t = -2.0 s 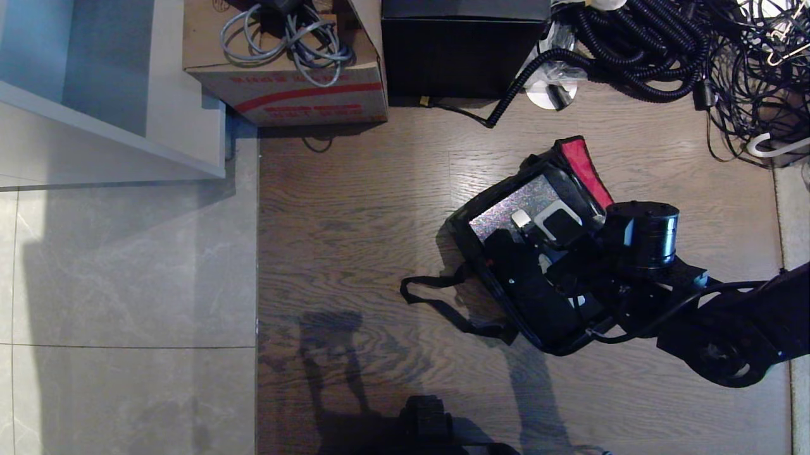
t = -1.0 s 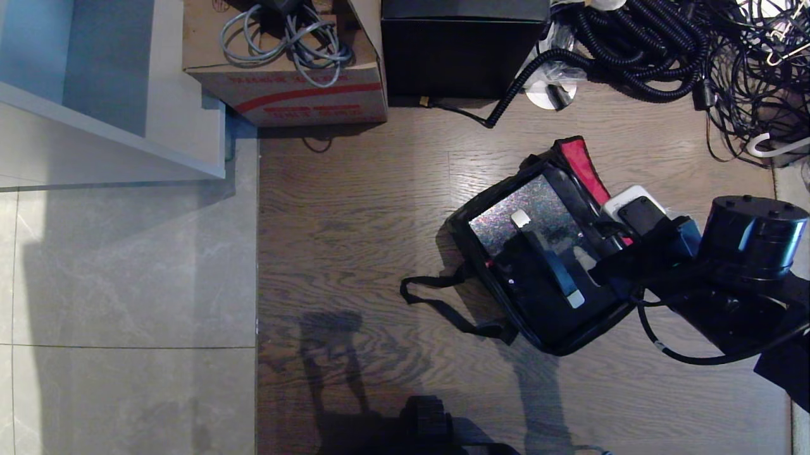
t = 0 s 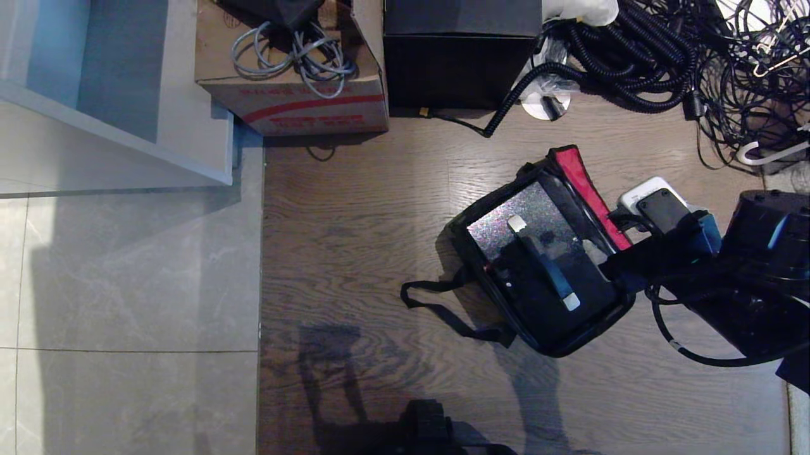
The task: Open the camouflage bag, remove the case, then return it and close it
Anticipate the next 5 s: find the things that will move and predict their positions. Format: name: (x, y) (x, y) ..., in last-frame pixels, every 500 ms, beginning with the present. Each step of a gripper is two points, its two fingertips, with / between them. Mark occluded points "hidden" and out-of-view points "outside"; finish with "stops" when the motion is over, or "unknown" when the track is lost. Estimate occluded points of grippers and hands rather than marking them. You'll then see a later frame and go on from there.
robot's right gripper: (586, 242)/(655, 202) (585, 243)/(654, 202) (581, 244)/(648, 205) (578, 247)/(644, 208) (569, 250)/(633, 213) (542, 265)/(603, 234) (533, 284)/(589, 258) (522, 274)/(576, 253) (520, 265)/(570, 244) (531, 257)/(579, 235) (557, 241)/(605, 216)

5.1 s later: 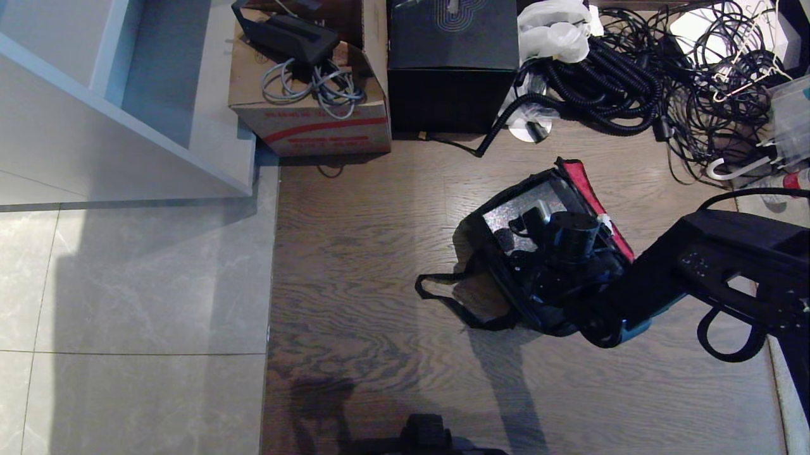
black case with handle: (548, 250) (554, 249) (570, 241) (582, 238) (574, 240) (535, 255) (522, 259) (520, 253) stops
dark bag with red flap: (545, 252) (552, 250) (562, 241) (575, 238) (569, 240) (534, 255) (523, 258) (523, 251) stops
robot's right gripper: (559, 240)/(607, 215) (565, 245)/(612, 221) (585, 238)/(631, 212) (599, 234)/(627, 219) (594, 227)/(599, 225) (555, 233)/(560, 230) (527, 235)/(531, 231) (532, 227)/(537, 223) (524, 240)/(551, 218) (522, 257)/(565, 232) (515, 262)/(563, 236)

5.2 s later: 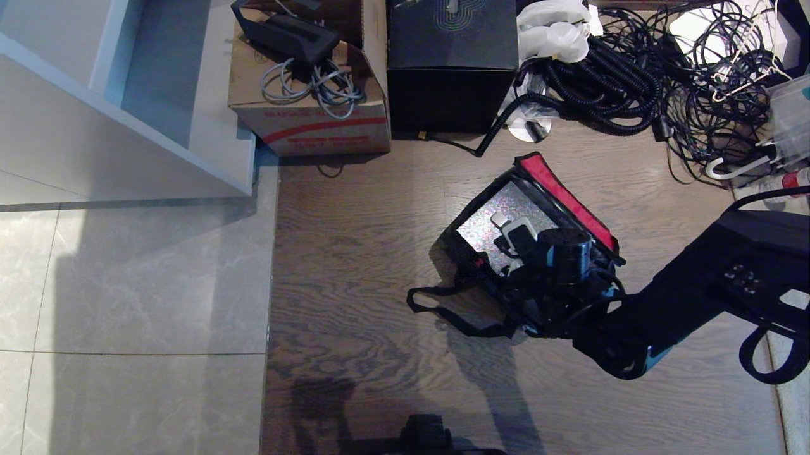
black case with handle: (520, 250) (520, 250) (522, 250) (530, 245) (537, 241) (543, 241) (549, 240) (555, 225) (555, 213) (548, 213) (536, 217)
dark bag with red flap: (524, 249) (524, 249) (525, 248) (528, 244) (533, 241) (539, 239) (545, 238) (544, 226) (537, 220) (531, 220) (527, 220)
robot's right gripper: (517, 258)/(566, 232) (528, 252)/(576, 227) (536, 243)/(585, 218) (559, 224)/(609, 199) (565, 223)/(613, 200) (575, 222)/(595, 212) (576, 216)/(581, 214) (595, 186)/(602, 183) (617, 158)/(625, 155) (603, 170)/(611, 167) (562, 185)/(570, 183)

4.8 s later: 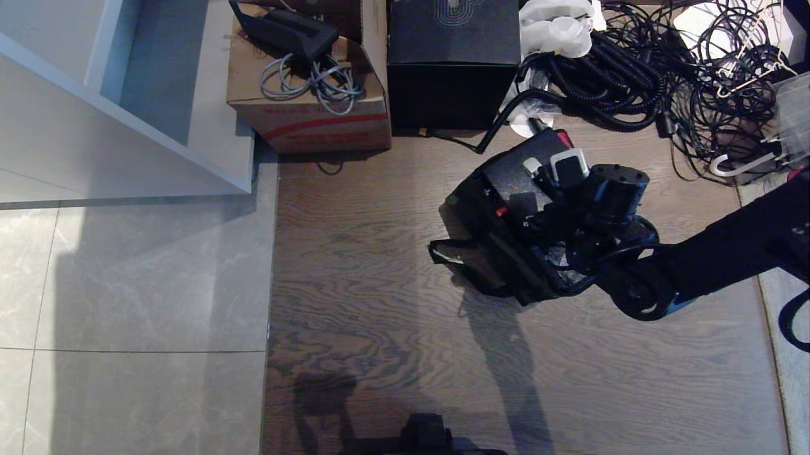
black case with handle: (539, 217) (532, 217) (551, 201) (571, 183) (598, 164) (636, 150) (654, 154) (636, 180) (616, 198) (606, 204) (606, 204)
dark bag with red flap: (528, 221) (525, 219) (528, 217) (531, 215) (533, 213) (534, 212) (534, 211) (528, 213) (516, 217) (506, 221) (506, 221)
robot's right gripper: (582, 177)/(590, 175) (561, 179)/(569, 177) (586, 155)/(595, 152) (611, 134)/(622, 131) (650, 102)/(662, 99) (703, 92)/(716, 88) (729, 99)/(740, 96) (696, 131)/(705, 129) (659, 159)/(668, 156) (675, 158)/(677, 158) (679, 176)/(692, 173)

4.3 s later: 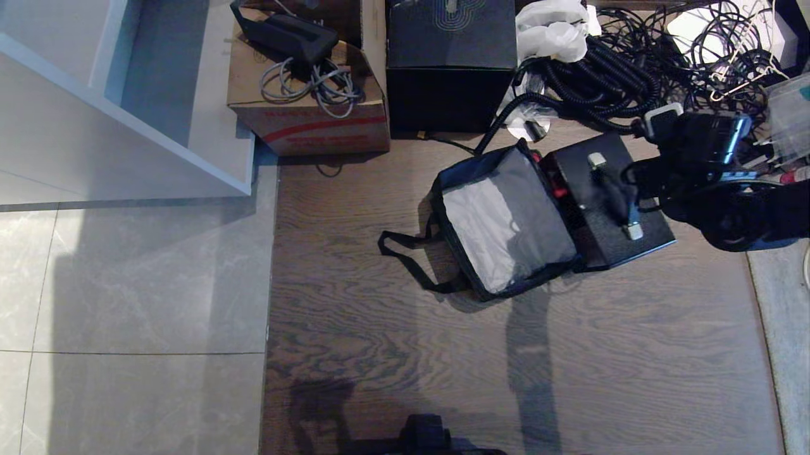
robot's right gripper: (671, 156)/(672, 156) (680, 161)/(681, 160) (686, 221)/(726, 209) (753, 276)/outside outside outside outside outside outside outside outside

